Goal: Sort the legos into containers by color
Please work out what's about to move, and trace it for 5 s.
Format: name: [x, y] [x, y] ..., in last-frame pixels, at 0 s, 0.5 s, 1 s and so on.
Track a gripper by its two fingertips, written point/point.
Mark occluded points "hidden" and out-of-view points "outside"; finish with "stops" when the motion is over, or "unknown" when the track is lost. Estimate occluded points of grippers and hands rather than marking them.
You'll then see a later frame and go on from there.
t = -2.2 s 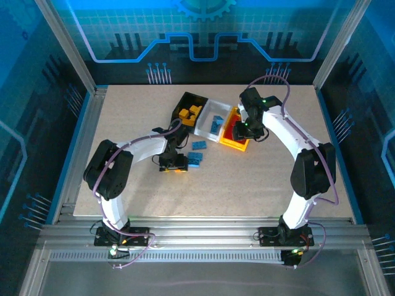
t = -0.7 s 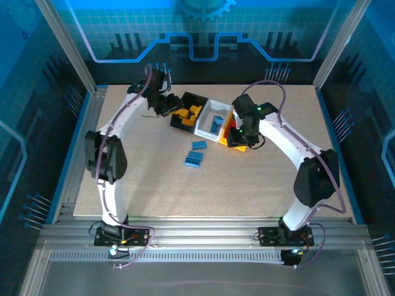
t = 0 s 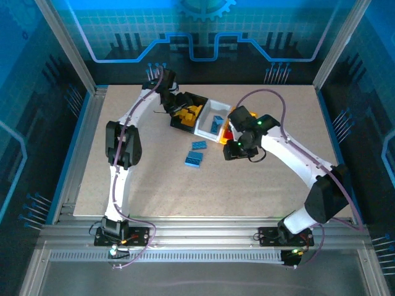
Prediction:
blue lego brick: [193, 162] [193, 163] [193, 163] [194, 167] [199, 180] [199, 179] [200, 179] [204, 168] [212, 128] [210, 123] [208, 126]
robot's left gripper: [181, 112]/[190, 107] [162, 127]/[175, 120] [144, 157]/[157, 149] [143, 161]/[156, 153] [143, 163]/[157, 154] [142, 167]/[156, 158] [141, 169]/[155, 159] [141, 169]/[155, 158] [148, 177]/[164, 167] [153, 181]/[171, 171] [165, 170]/[184, 163]
robot's right gripper: [228, 157]/[239, 156] [196, 165]/[207, 158] [186, 165]/[196, 158] [187, 168]/[197, 162] [194, 180]/[206, 173] [190, 183]/[207, 174] [192, 182]/[206, 175] [196, 175]/[208, 170] [207, 121]/[220, 121] [200, 121]/[211, 122] [199, 119]/[214, 121]

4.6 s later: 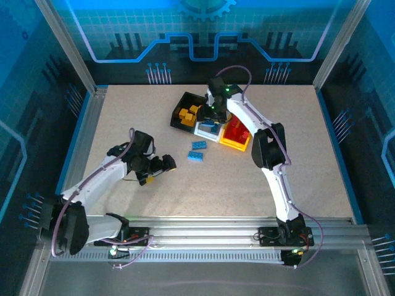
blue lego brick: [195, 156] [195, 156] [195, 156] [195, 156] [193, 157] [191, 158] [201, 138] [210, 118] [214, 116] [216, 113] [217, 113]
robot's left gripper: [154, 179]/[173, 169] [169, 167]/[188, 160] [183, 154]/[201, 154] [186, 154]/[202, 157] [186, 155]/[201, 158] [185, 157]/[197, 160] [184, 160]/[195, 155] [205, 121]/[215, 114] [210, 117]/[220, 110] [210, 116]/[222, 107] [194, 114]/[209, 108]
robot's right gripper: [200, 121]/[212, 122] [200, 118]/[214, 119] [218, 126]/[234, 127] [224, 135]/[239, 137] [222, 134]/[237, 136] [222, 134]/[236, 137] [223, 142]/[238, 145] [231, 155]/[246, 159] [236, 163]/[250, 167] [236, 162]/[251, 167] [226, 159]/[241, 163]

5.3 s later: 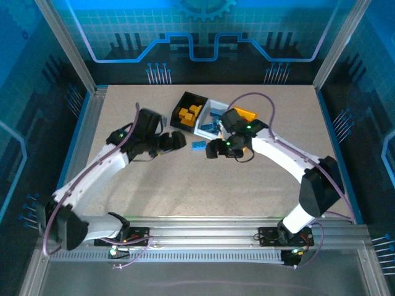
blue lego brick: [199, 146] hidden hidden hidden [199, 146] [199, 146] [199, 146] [202, 146] [207, 129] [212, 113] [216, 109]
robot's left gripper: [166, 148]/[183, 142] [149, 166]/[168, 159] [141, 178]/[160, 173] [141, 179]/[161, 174] [141, 179]/[162, 174] [141, 179]/[161, 174] [141, 178]/[161, 173] [143, 179]/[163, 173] [146, 175]/[165, 169] stops
robot's right gripper: [210, 155]/[227, 155] [190, 151]/[210, 148] [190, 154]/[210, 151] [190, 152]/[209, 150] [190, 151]/[208, 149] [190, 151]/[208, 148] [192, 145]/[207, 144] [195, 143]/[208, 142] [193, 139]/[206, 139] [204, 98]/[217, 100] [213, 105]/[224, 108]

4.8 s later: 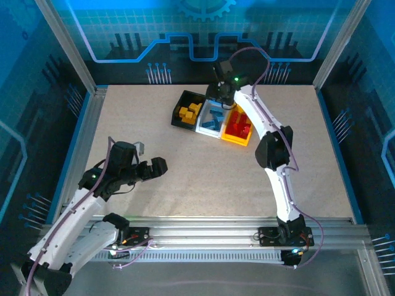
blue lego brick: [215, 103] [215, 113] [212, 114] stops
robot's left gripper: [145, 172]/[164, 166] [145, 172]/[165, 165] [144, 172]/[164, 164] [144, 172]/[162, 165] [143, 173]/[161, 166] [141, 173]/[160, 167] [138, 172]/[157, 166] [138, 172]/[155, 163] [136, 164]/[154, 154] [135, 151]/[156, 146] [127, 135]/[149, 131]
robot's right gripper: [210, 97]/[222, 100] [209, 105]/[221, 110] [205, 110]/[220, 115] [197, 107]/[215, 110] [200, 106]/[223, 107] [215, 105]/[241, 105] [224, 107]/[250, 108] [234, 116]/[260, 112] [265, 133]/[290, 133] [261, 144]/[283, 143] [255, 140]/[275, 137]

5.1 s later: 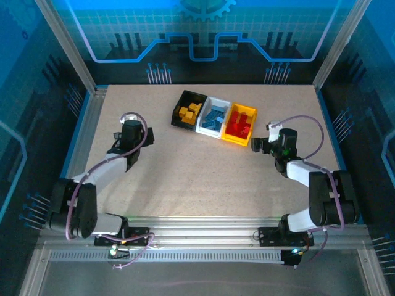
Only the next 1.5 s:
robot's left gripper: [124, 134]/[146, 130] [125, 138]/[146, 136] [126, 143]/[147, 141] [125, 140]/[146, 138]

